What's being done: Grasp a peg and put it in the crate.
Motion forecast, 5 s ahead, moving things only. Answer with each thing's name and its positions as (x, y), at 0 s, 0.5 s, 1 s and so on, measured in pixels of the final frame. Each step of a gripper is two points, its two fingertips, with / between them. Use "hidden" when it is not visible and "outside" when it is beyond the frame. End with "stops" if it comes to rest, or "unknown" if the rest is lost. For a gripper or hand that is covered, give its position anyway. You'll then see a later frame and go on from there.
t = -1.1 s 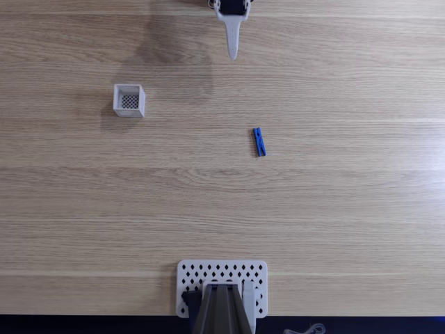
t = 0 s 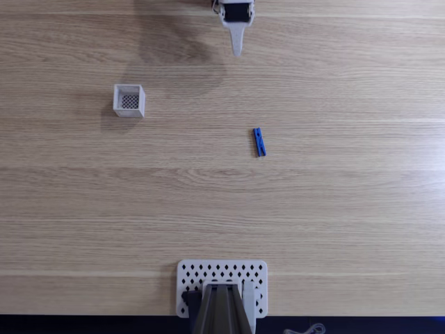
blue clothes peg: (259, 142) (259, 142) (259, 142) (259, 142) (259, 142) (255, 143) (246, 144) (202, 134) (116, 99) (116, 87) (123, 94)
gripper: (237, 55)/(237, 55) (237, 77)/(237, 77) (230, 105)/(230, 105) (255, 123)/(256, 122) (247, 141)/(263, 138) (246, 140)/(260, 137) (245, 135)/(248, 134) (208, 135)/(212, 135) (116, 92)/(118, 94) (131, 87)/(134, 88) (132, 94)/(134, 95)

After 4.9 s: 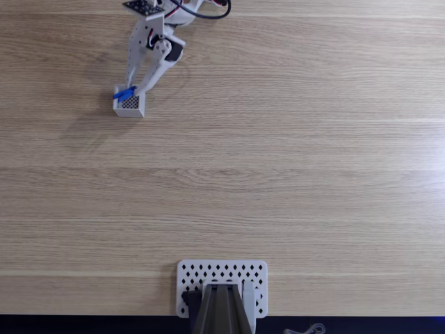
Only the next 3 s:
blue clothes peg: (125, 94) (113, 95) (132, 104) stops
gripper: (133, 91)/(135, 92) (122, 92)/(124, 93) (119, 91)/(129, 98) (120, 90)/(120, 90) (193, 96)/(193, 96) (224, 66)/(224, 66) (228, 59)/(228, 59)

